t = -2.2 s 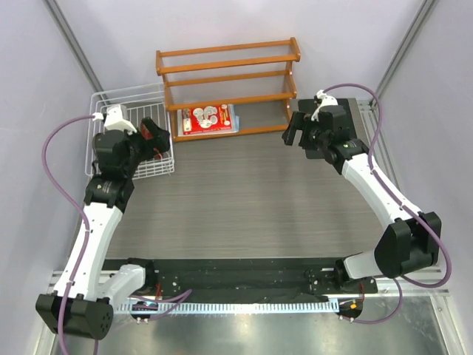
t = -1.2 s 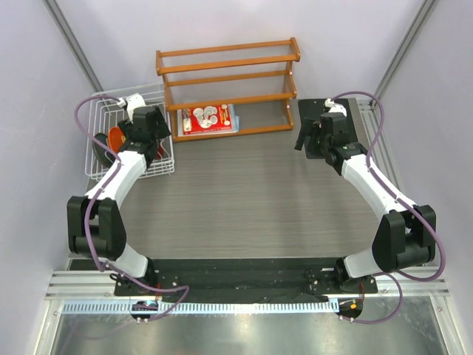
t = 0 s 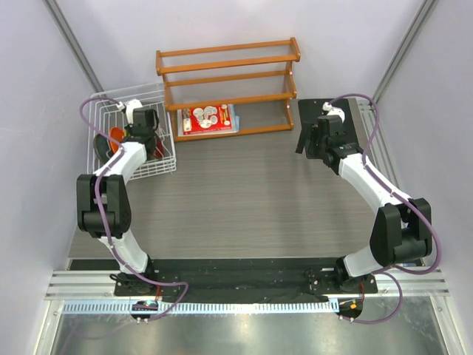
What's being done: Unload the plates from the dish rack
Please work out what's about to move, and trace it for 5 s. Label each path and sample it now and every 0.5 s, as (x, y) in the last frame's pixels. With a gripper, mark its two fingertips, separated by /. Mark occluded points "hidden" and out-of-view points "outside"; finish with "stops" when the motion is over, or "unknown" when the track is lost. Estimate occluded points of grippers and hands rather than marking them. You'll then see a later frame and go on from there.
red floral plate: (154, 143) (156, 130) (196, 137) (230, 148) (237, 154) (250, 165) (271, 184) stops
robot's left gripper: (144, 139)/(144, 138) (133, 119)/(134, 118) (193, 152)/(193, 151) (219, 148)/(219, 148) (227, 156)/(227, 156) (219, 159)/(234, 152) (170, 148)/(196, 141) (132, 153)/(156, 142) (124, 154)/(146, 143) (124, 153)/(140, 143) (131, 146)/(131, 146)
robot's right gripper: (300, 147)/(325, 152) (294, 149)/(318, 154) (267, 145)/(284, 150) (251, 157)/(265, 163) (249, 159)/(253, 161) (264, 161)/(265, 161) (288, 189)/(289, 189) (283, 185)/(292, 188) (296, 180)/(311, 185) (298, 182)/(314, 187) (298, 186)/(313, 190)

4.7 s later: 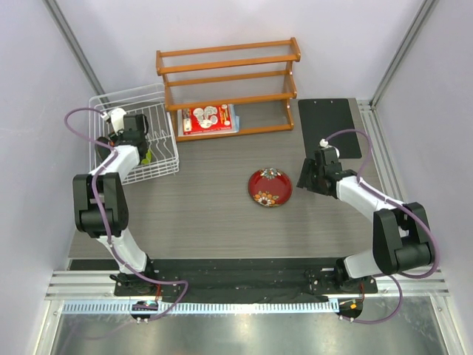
lime green plate: (140, 146) (138, 144) (143, 117) (213, 150) (231, 156) (237, 161) (248, 165) (262, 175) (269, 184) stops
robot's left gripper: (125, 150)/(135, 144) (131, 147)/(132, 147) (131, 124)/(132, 124) (202, 157)/(202, 157) (221, 159)/(221, 159) (225, 163)/(225, 163) (233, 169)/(234, 168) (184, 152)/(209, 146) (134, 153)/(159, 142) (120, 157)/(144, 144) (106, 157)/(125, 144)
robot's right gripper: (298, 184)/(314, 189) (298, 186)/(317, 192) (297, 178)/(317, 184) (267, 159)/(283, 162) (256, 161)/(270, 165) (254, 163)/(267, 167) (258, 163)/(258, 163) (284, 175)/(285, 176) (276, 182)/(291, 186) (290, 177)/(311, 181) (288, 177)/(309, 181)

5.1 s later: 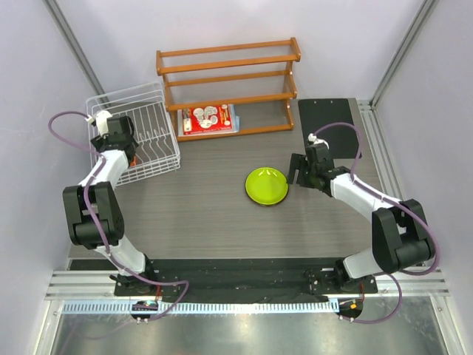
orange plate: (124, 148) (124, 148) (121, 143) (142, 120) (210, 143) (232, 159) (236, 165) (259, 176) (267, 181) (266, 185) (266, 185)
robot's left gripper: (109, 155)/(124, 145) (116, 151)/(118, 150) (114, 149)/(114, 148) (132, 127)/(132, 127) (201, 153)/(201, 153) (220, 168)/(220, 167) (222, 175)/(224, 175) (189, 169)/(213, 164) (152, 161)/(178, 152) (131, 163)/(155, 150) (103, 163)/(124, 145)
robot's right gripper: (288, 179)/(308, 182) (286, 179)/(306, 182) (286, 179)/(306, 182) (279, 172)/(298, 175) (255, 162)/(270, 165) (249, 164)/(263, 167) (251, 169)/(252, 169) (275, 179)/(276, 179) (284, 185)/(284, 185) (275, 183)/(293, 187) (289, 171)/(310, 176)

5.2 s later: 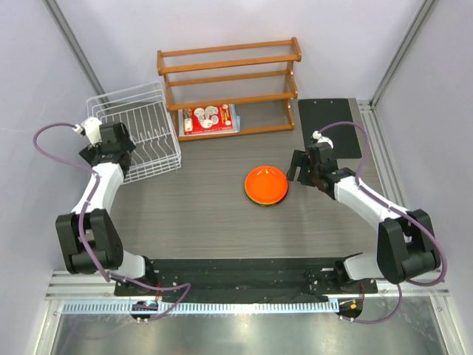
dark teal plate: hidden hidden hidden (111, 153) (112, 153) (109, 148) (124, 134) (186, 144) (236, 164) (249, 174) (255, 178)
robot's left gripper: (101, 164)/(121, 147) (97, 160)/(115, 144) (98, 159)/(112, 146) (101, 155)/(104, 153) (104, 155)/(106, 154) (98, 150)/(100, 149) (104, 132)/(106, 130) (188, 153)/(189, 152) (230, 168)/(231, 167) (235, 171)/(237, 170) (224, 166)/(243, 161)
robot's right gripper: (288, 175)/(309, 179) (284, 178)/(304, 182) (283, 179)/(302, 183) (282, 177)/(300, 181) (282, 175)/(304, 179) (286, 170)/(309, 174) (286, 169)/(310, 174) (266, 167)/(285, 171) (254, 165)/(269, 169) (262, 164)/(263, 164) (270, 173)/(271, 173)

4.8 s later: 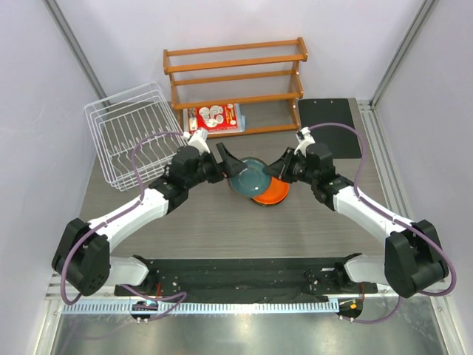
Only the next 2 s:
dark teal plate: (249, 177) (266, 180) (272, 185) stops
robot's left gripper: (229, 170)/(246, 164) (194, 165)/(218, 160) (176, 173)/(202, 167) (175, 175)/(201, 170) (173, 163)/(200, 158)
robot's right gripper: (266, 169)/(267, 170) (284, 173)/(285, 173) (285, 179)/(286, 179) (277, 174)/(298, 178) (305, 168)/(330, 174)

